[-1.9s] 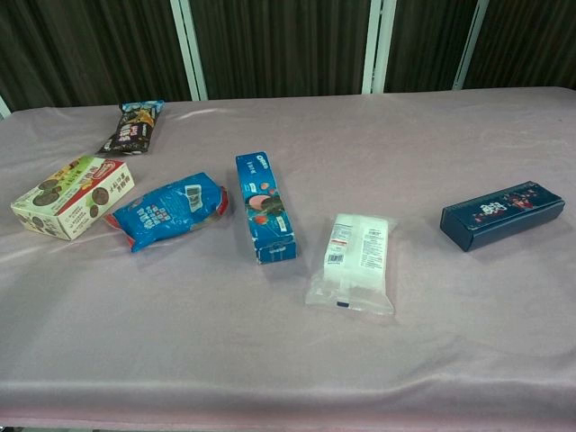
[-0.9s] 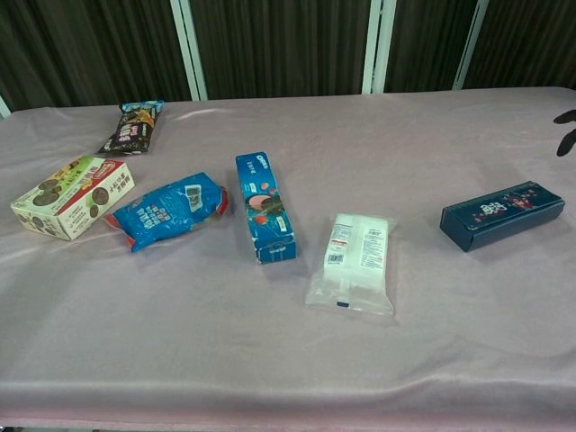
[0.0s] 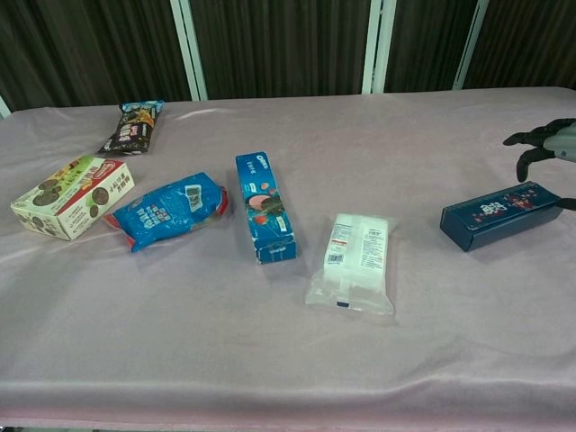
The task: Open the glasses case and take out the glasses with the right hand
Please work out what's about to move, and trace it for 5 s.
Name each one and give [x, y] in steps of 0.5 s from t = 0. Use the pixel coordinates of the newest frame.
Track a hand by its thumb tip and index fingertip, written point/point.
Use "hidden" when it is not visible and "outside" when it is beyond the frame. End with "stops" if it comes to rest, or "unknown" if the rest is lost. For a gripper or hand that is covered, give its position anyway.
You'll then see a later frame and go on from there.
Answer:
dark blue glasses case: [501, 215] [502, 215] [495, 213] [491, 212] [490, 209] [489, 208] [489, 208] [489, 208] [482, 226] [488, 245] [516, 246]
wire-frame glasses: hidden hidden hidden hidden hidden hidden hidden hidden hidden [504, 238] [515, 230]
white plastic packet: [353, 262] [353, 262] [353, 262] [353, 262] [353, 262] [353, 262] [353, 262] [353, 262] [346, 269] [341, 274] [341, 274]
right robot hand: [557, 203]/[522, 180] [554, 203]/[518, 184] [540, 186]/[510, 178] [514, 159]/[491, 163] [487, 130]/[468, 131] [561, 198]/[516, 164] [536, 224]/[486, 190] [505, 238]/[460, 210] [518, 248]/[491, 243] [549, 256]/[540, 260] [574, 245]/[571, 238]

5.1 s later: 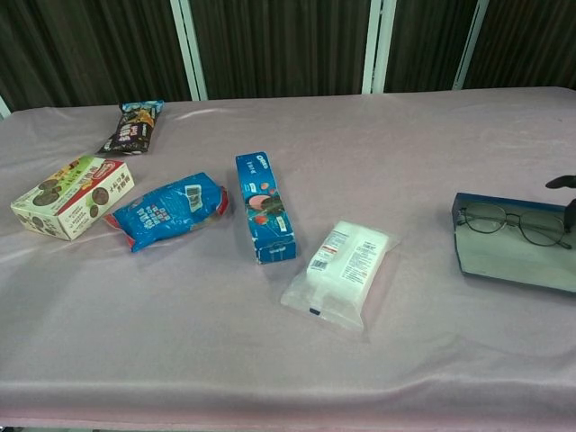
dark blue glasses case: [522, 242] [520, 232] [520, 231] [520, 231] [520, 231] [520, 232] [520, 231] [508, 202] [474, 197] [484, 196] [508, 188]
wire-frame glasses: [514, 224] [505, 215] [505, 214] [505, 214] [505, 214] [505, 214] [505, 213] [492, 187] [481, 236] [488, 267] [488, 267]
right robot hand: [574, 234]/[568, 229] [569, 216]/[531, 193] [548, 191]/[517, 172] [519, 195]/[498, 181] [514, 199]/[499, 190] [514, 199]/[501, 192] [512, 197]/[500, 190] [499, 166]/[487, 156] [473, 158]/[462, 143] [487, 161]/[476, 144] [511, 164]/[494, 137]

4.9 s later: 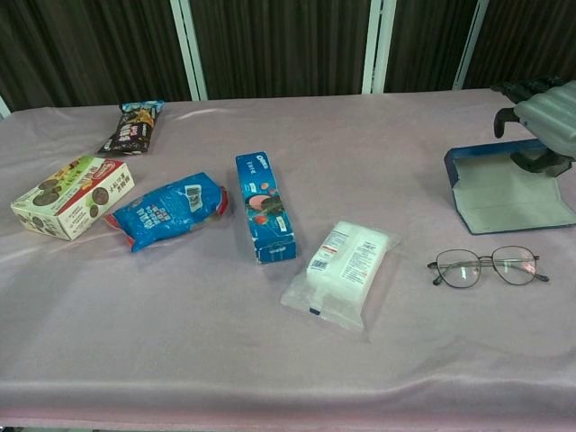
wire-frame glasses: [488, 267] [488, 267] [488, 267] [488, 267] [488, 267] [489, 270] [479, 253] [436, 178] [327, 217] [223, 277] [214, 290]
right robot hand: [513, 157]/[499, 136] [507, 184]/[481, 141] [552, 222]/[519, 176] [514, 252]/[498, 241] [495, 263]/[483, 253] [493, 265]/[486, 259] [481, 249]/[477, 244] [439, 173]/[436, 168] [330, 211]/[328, 205] [227, 269]/[226, 264] [219, 280]/[193, 254]

